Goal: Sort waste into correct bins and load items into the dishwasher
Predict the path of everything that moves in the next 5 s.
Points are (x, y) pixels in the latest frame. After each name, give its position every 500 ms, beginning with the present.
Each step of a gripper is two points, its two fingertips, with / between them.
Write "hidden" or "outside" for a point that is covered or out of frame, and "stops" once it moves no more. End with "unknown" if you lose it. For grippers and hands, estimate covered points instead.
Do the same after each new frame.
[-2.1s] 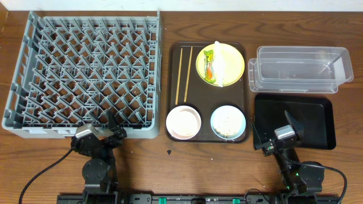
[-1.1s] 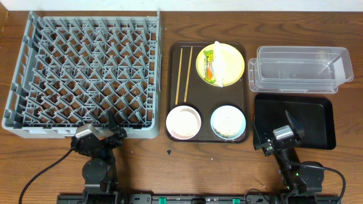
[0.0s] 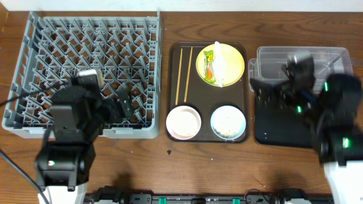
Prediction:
white paper napkin: (218, 64) (218, 64) (218, 64) (219, 64) (222, 63) (224, 63) (225, 62) (226, 58) (253, 54) (279, 65) (282, 67)
robot's left gripper: (99, 95)/(129, 90) (107, 91)/(137, 91) (107, 96)/(138, 95) stops
robot's right gripper: (250, 79)/(280, 67) (212, 69)/(235, 63) (211, 62)/(226, 59) (221, 69)/(223, 68) (217, 64)/(228, 62) (228, 58)/(236, 58) (227, 64)/(232, 64) (228, 64)/(228, 64) (266, 48)/(266, 48) (285, 55)/(300, 66) (224, 48)/(239, 48)

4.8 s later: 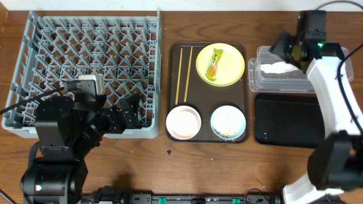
green snack wrapper: (214, 65) (214, 65) hidden (282, 64) (280, 75) (279, 79) (280, 80) (280, 80) hidden hidden hidden
white cup: (183, 122) (183, 122) (183, 122) (183, 122) (183, 122) (183, 122) (184, 122) (185, 117) (181, 106) (178, 96) (178, 93)
robot's left gripper: (107, 96)/(138, 96) (107, 96)/(138, 96) (107, 96)/(138, 96) (107, 96)/(138, 96) (107, 99)/(138, 98) (105, 100)/(136, 98) (105, 102)/(136, 100) (114, 99)/(143, 96) (161, 86)/(174, 90) (170, 94)/(174, 99) (170, 94)/(173, 99)
robot's right gripper: (269, 41)/(284, 49) (204, 56)/(217, 54) (216, 69)/(216, 69) (276, 51)/(276, 51) (257, 53)/(271, 56) (193, 106)/(202, 101) (196, 120)/(197, 119) (209, 96)/(209, 96) (200, 76)/(200, 76) (183, 83)/(183, 83) (181, 85)/(183, 78)

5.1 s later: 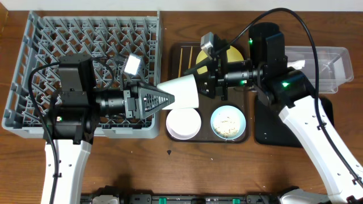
white cup: (179, 93) (158, 90) (113, 103) (97, 113) (105, 115) (108, 115) hidden hidden hidden hidden hidden
light blue bowl: (228, 122) (228, 122) (228, 122) (228, 122) (228, 122) (228, 122) (228, 122) (230, 122) (232, 121) (237, 117) (241, 113)
rice food scraps: (228, 125) (228, 125) (228, 125) (228, 125) (228, 125) (228, 125) (228, 125) (229, 125) (232, 124) (237, 120) (241, 116)
robot's left gripper: (170, 94)/(173, 98) (139, 96)/(153, 92) (78, 116)/(94, 103) (87, 118)/(103, 105) (87, 120)/(106, 103) (99, 108)/(120, 98) (109, 106)/(137, 106) stops
robot's right gripper: (182, 84)/(184, 76) (205, 84)/(213, 78) (194, 97)/(206, 89) (194, 97)/(206, 88) (194, 97)/(206, 88) (199, 92)/(213, 87) (210, 112)/(218, 111) (213, 126)/(213, 126) (215, 121)/(223, 121) (213, 119)/(216, 118) (218, 120)/(218, 120)

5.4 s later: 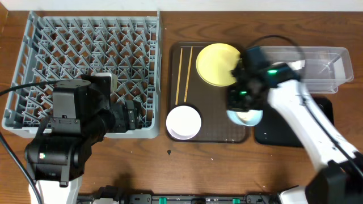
light blue bowl: (244, 110) (258, 110) (271, 110) (281, 110) (282, 110) (276, 112) (247, 109) (234, 115) (228, 117) stops
rice food scraps: (245, 112) (259, 119) (272, 126) (283, 132) stops
robot's left gripper: (112, 106)/(139, 106) (112, 106)/(139, 106) (112, 106)/(139, 106) (112, 106)/(139, 106) (112, 104)/(139, 104) (112, 104)/(139, 104) (117, 100)/(142, 99) (146, 84)/(169, 88) (170, 74)/(188, 78) (181, 83)/(193, 86) (187, 85)/(189, 85)
robot's right gripper: (231, 107)/(231, 107) (261, 109)/(261, 109) (274, 109)/(274, 109) (282, 107)/(282, 107) (281, 107)/(281, 107) (276, 111)/(276, 111) (232, 113)/(232, 113) (213, 121)/(222, 120) (238, 91)/(250, 92) (245, 95)/(256, 97) (244, 97)/(254, 98)

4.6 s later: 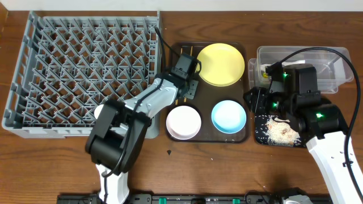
wooden chopstick: (188, 74) (192, 74) (188, 62) (170, 69) (152, 76) (152, 80) (153, 84) stops
wooden chopstick: (179, 76) (179, 76) (179, 76) (179, 76) (179, 76) (179, 76) (179, 76) (181, 75) (168, 60) (153, 80) (152, 86)
robot's left gripper: (181, 85)/(191, 88) (187, 85)/(188, 85) (183, 75)/(184, 75) (143, 72)/(144, 72) (145, 80)/(151, 81) (163, 75)/(169, 76) (177, 80)/(184, 82) (179, 83)/(180, 83) (163, 69)/(164, 69) (147, 79)/(151, 79) (176, 88)/(184, 90)

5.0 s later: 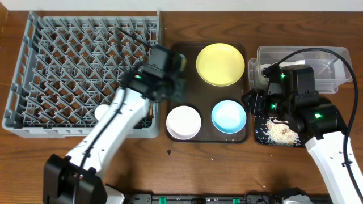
light blue bowl: (229, 117) (229, 117) (226, 120) (223, 122) hidden (129, 66) (133, 70) (139, 75) (143, 79) stops
pale pink bowl: (183, 122) (183, 122) (182, 123) (181, 124) (181, 124) (181, 124) (181, 124) (181, 124) (181, 124) (185, 123) (198, 121)
robot's left gripper: (176, 88)/(184, 90) (211, 116)/(222, 122) (218, 122)/(219, 123) (186, 86)/(187, 86) (105, 60)/(106, 60) (106, 61)/(107, 61) (125, 62)/(126, 63) (134, 72)/(144, 79) (162, 82)/(178, 90) (183, 115)/(184, 115) (211, 124)/(215, 124)

